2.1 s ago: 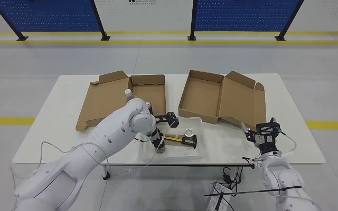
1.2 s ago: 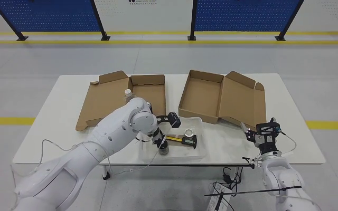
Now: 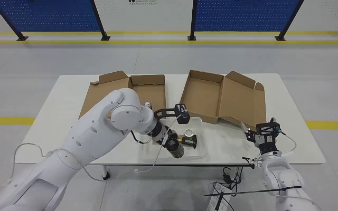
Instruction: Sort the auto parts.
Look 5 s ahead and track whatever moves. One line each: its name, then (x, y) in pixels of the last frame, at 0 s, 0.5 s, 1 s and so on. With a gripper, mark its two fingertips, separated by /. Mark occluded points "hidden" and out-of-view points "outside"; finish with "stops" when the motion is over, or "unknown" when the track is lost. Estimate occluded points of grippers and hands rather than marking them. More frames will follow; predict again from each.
dark cylindrical part: (175, 149) (175, 156) (173, 155) (169, 137) (163, 108) (161, 104) (159, 101) (158, 102) (159, 107) (159, 109) (158, 111)
robot's left gripper: (174, 143)/(174, 144) (174, 150)/(174, 150) (172, 150)/(172, 151) (171, 134)/(172, 134) (161, 105)/(161, 105) (161, 98)/(161, 99) (159, 99)/(160, 100) (156, 97)/(156, 98) (158, 104)/(158, 104) (157, 105)/(157, 105) (157, 107)/(157, 108)

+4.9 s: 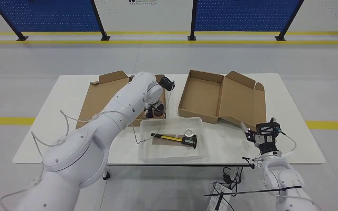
robot's left gripper: (156, 107)/(157, 107) (156, 109)/(157, 110) (149, 98)/(165, 116) (154, 83)/(170, 104) (155, 73)/(175, 96) (127, 75)/(154, 96) (99, 84)/(134, 97) (96, 85)/(131, 97) (96, 85)/(131, 97) (96, 85)/(131, 97) (88, 82)/(123, 95)
robot's right gripper: (238, 124)/(271, 119) (238, 124)/(271, 119) (238, 124)/(271, 119) (238, 124)/(271, 119) (238, 124)/(271, 119) (238, 124)/(271, 119) (238, 124)/(271, 119) (236, 124)/(269, 119) (219, 135)/(243, 118) (219, 146)/(237, 123) (205, 154)/(220, 122)

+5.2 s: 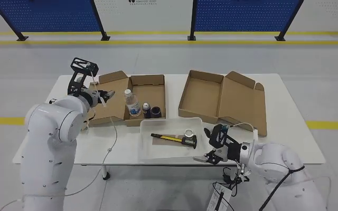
robot's right gripper: (193, 162)/(205, 131) (186, 164)/(196, 134) (186, 152)/(201, 123) (191, 150)/(205, 120) (190, 150)/(203, 119) (182, 147)/(191, 115) (183, 149)/(190, 125) (183, 150)/(189, 130) (183, 147)/(187, 134) (182, 147)/(186, 135) (181, 148)/(185, 137)

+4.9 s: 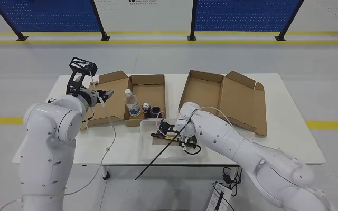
black and yellow digital caliper: (176, 139) (176, 139) (173, 141) (171, 142) (171, 142) (171, 142) (171, 142) (171, 142) (170, 142) (170, 142) (168, 139)
robot's right gripper: (181, 148)/(185, 136) (183, 148)/(186, 138) (180, 147)/(182, 141) (176, 146)/(178, 140) (172, 147)/(177, 135) (175, 150)/(180, 139) (178, 154)/(184, 141) (178, 153)/(184, 140) (177, 153)/(182, 142) (178, 150)/(181, 144) (175, 148)/(178, 142)

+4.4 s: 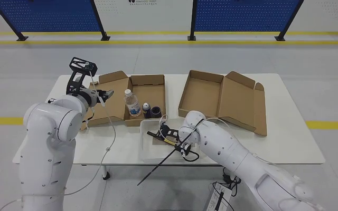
black and yellow digital caliper: (170, 142) (168, 139) (166, 136) (165, 132) (164, 128) (163, 125) (160, 125) (161, 121) (178, 100) (199, 86) (202, 84)
robot's right gripper: (178, 150)/(181, 144) (175, 148)/(178, 142) (174, 145)/(177, 139) (174, 142)/(177, 135) (173, 139)/(176, 133) (171, 137)/(174, 131) (167, 140)/(170, 134) (168, 138)/(171, 132) (182, 115)/(186, 110) (203, 98)/(209, 95) (204, 98)/(210, 95)

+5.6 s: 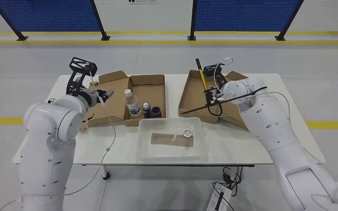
black and yellow digital caliper: (204, 83) (207, 88) (206, 95) (208, 99) (209, 103) (210, 106) (211, 108) stops
robot's right gripper: (204, 96)/(210, 94) (205, 99)/(211, 99) (204, 105)/(210, 105) (207, 110)/(213, 109) (210, 113)/(216, 112) (210, 118)/(216, 117) (207, 118)/(218, 117) (205, 96)/(217, 93) (194, 101)/(204, 93) (188, 124)/(198, 113) (181, 131)/(191, 120)

